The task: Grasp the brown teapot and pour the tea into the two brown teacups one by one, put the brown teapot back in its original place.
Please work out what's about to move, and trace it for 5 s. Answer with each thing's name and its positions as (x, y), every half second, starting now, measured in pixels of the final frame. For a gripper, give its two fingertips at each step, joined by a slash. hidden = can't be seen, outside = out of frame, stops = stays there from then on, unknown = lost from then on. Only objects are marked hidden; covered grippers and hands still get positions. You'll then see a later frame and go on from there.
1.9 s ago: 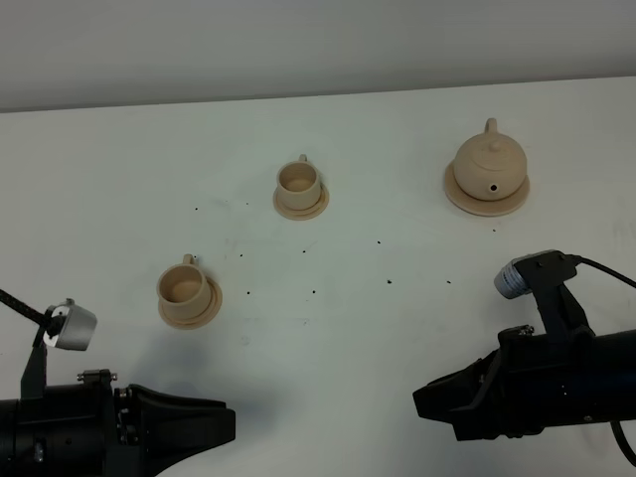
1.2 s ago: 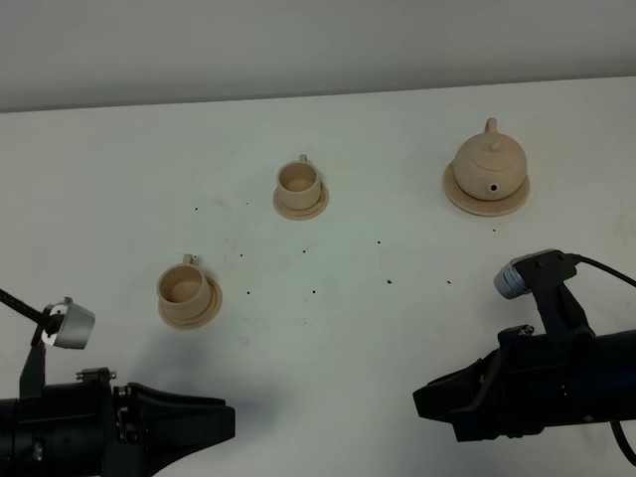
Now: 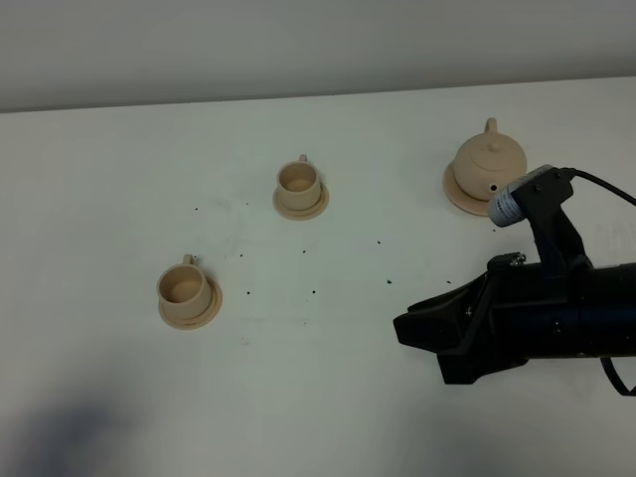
brown teapot: (490, 164) (490, 164) (490, 164) hidden hidden (490, 164) (490, 164) (490, 164) (492, 163) (496, 162) (504, 161)
right gripper: (396, 331)/(409, 315) (396, 311)/(409, 296) (390, 263)/(405, 249) (377, 174)/(393, 160) (412, 150)/(436, 139) (448, 130)/(480, 122) (466, 123)/(500, 117) (476, 131)/(509, 125) (488, 127)/(521, 121) (505, 129)/(538, 124) (529, 136)/(563, 131)

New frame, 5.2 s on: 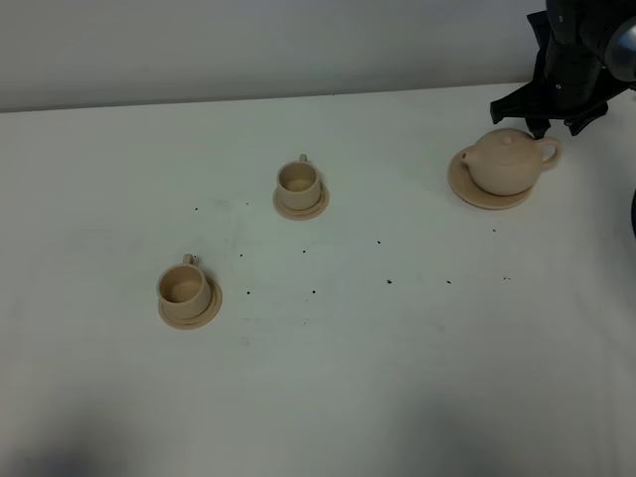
right gripper: (539, 138)/(573, 134) (543, 142)/(579, 140) (539, 143)/(574, 141) (550, 143)/(586, 138) (552, 146)/(587, 142) (552, 150)/(586, 146) (551, 167)/(586, 165) (553, 182)/(588, 179) (554, 183)/(588, 178) (565, 191)/(599, 184) (575, 202)/(610, 194)

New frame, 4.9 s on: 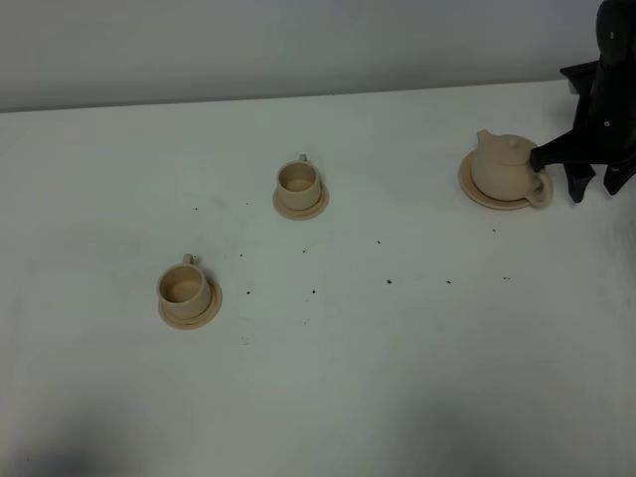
right gripper: (577, 202)/(612, 194) (562, 202)/(597, 194) (548, 204)/(583, 197) (534, 205)/(568, 200) (530, 178)/(567, 175) (529, 148)/(567, 148) (509, 170)/(544, 171) (499, 183)/(532, 185) (500, 186)/(534, 186) (502, 189)/(535, 189) (505, 195)/(535, 195)

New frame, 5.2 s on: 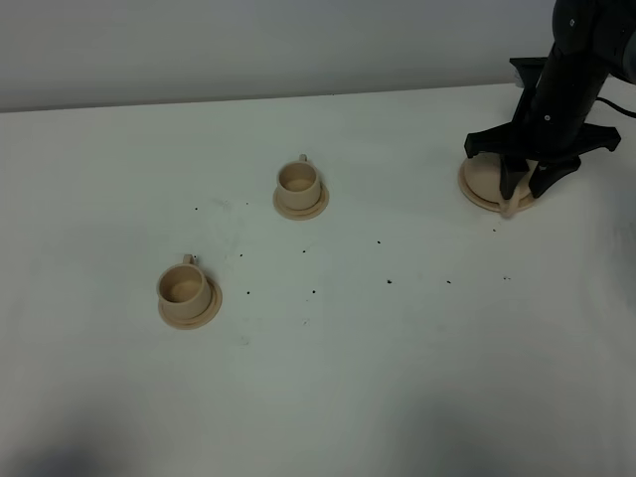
brown teapot: (501, 171) (501, 171) (502, 171) (506, 165) (493, 147) (424, 134) (382, 154) (367, 161) (362, 166) (358, 170) hidden
right gripper: (506, 198)/(536, 197) (510, 198)/(534, 196) (515, 199)/(533, 196) (523, 192)/(538, 189) (514, 174)/(529, 169) (453, 162)/(465, 153) (415, 179)/(423, 170) (401, 184)/(408, 176) (397, 185)/(403, 175) (394, 186)/(399, 174) (390, 181)/(394, 169)

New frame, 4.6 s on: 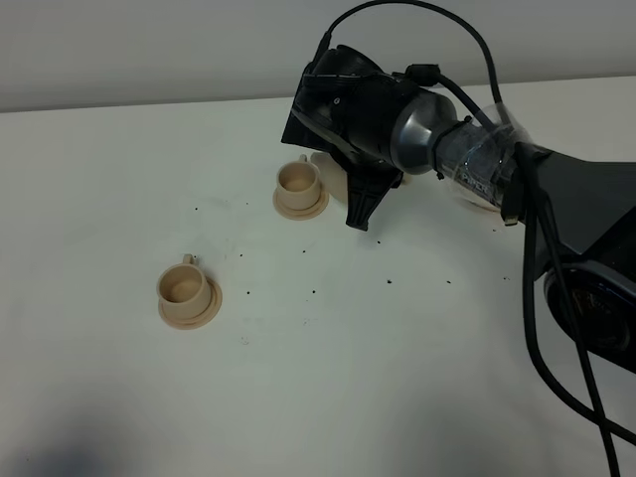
brown teapot: (358, 171) hidden hidden hidden hidden hidden (352, 164) (351, 162) (350, 160) stops
right gripper: (394, 186)/(399, 174) (390, 181)/(394, 169) (386, 175)/(389, 163) (385, 168)/(386, 156) (384, 161)/(383, 149) (385, 159)/(384, 147) (387, 158)/(385, 146) (389, 150)/(387, 139) (391, 143)/(388, 132) stops

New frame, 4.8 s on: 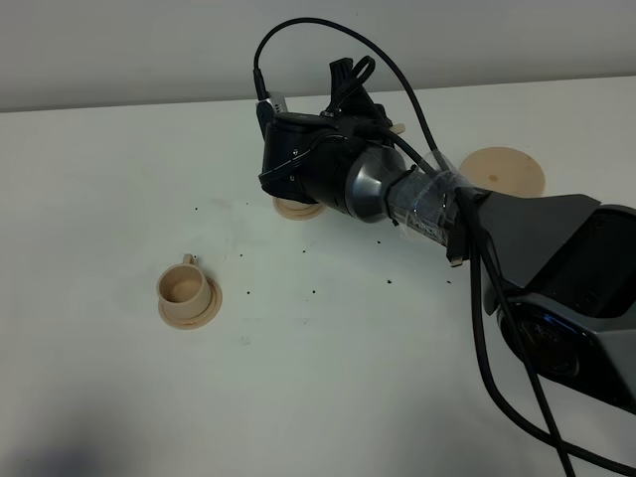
brown teapot: (348, 158) hidden hidden hidden (285, 179) (235, 238) (237, 269) hidden (221, 263) stops
right gripper: (392, 136)/(389, 125) (387, 149)/(385, 138) (382, 163)/(382, 151) (363, 178)/(366, 167) (324, 197)/(332, 187) (279, 250)/(285, 237) (274, 281)/(277, 267) (273, 275)/(273, 261) (268, 262)/(266, 248) (271, 256)/(267, 242) (270, 255)/(265, 239)

